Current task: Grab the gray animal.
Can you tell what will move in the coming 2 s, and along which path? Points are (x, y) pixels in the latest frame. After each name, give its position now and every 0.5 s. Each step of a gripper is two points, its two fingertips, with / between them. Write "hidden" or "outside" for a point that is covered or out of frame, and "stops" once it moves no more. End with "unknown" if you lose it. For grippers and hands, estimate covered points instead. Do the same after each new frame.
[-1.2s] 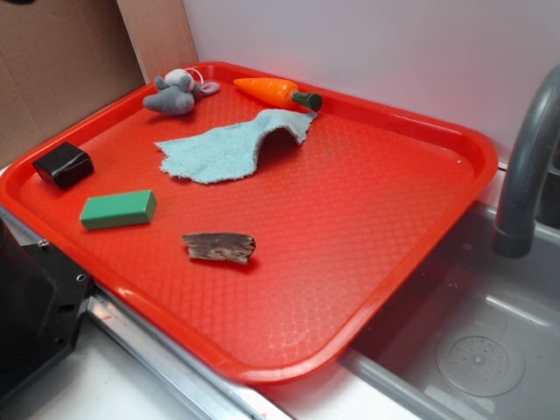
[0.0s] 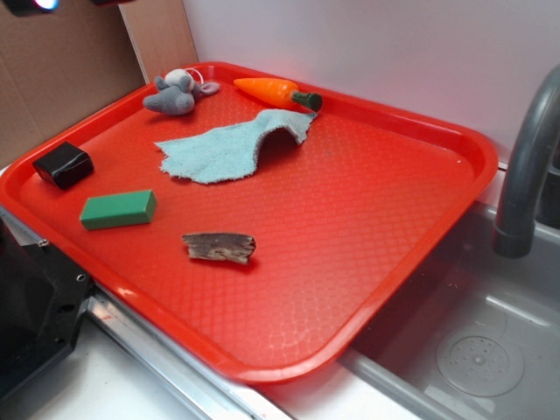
robot's right gripper: (47, 10)/outside (106, 55)/(163, 45) (140, 81)/(192, 74) (158, 94)/(197, 91) (158, 95)/(191, 92)

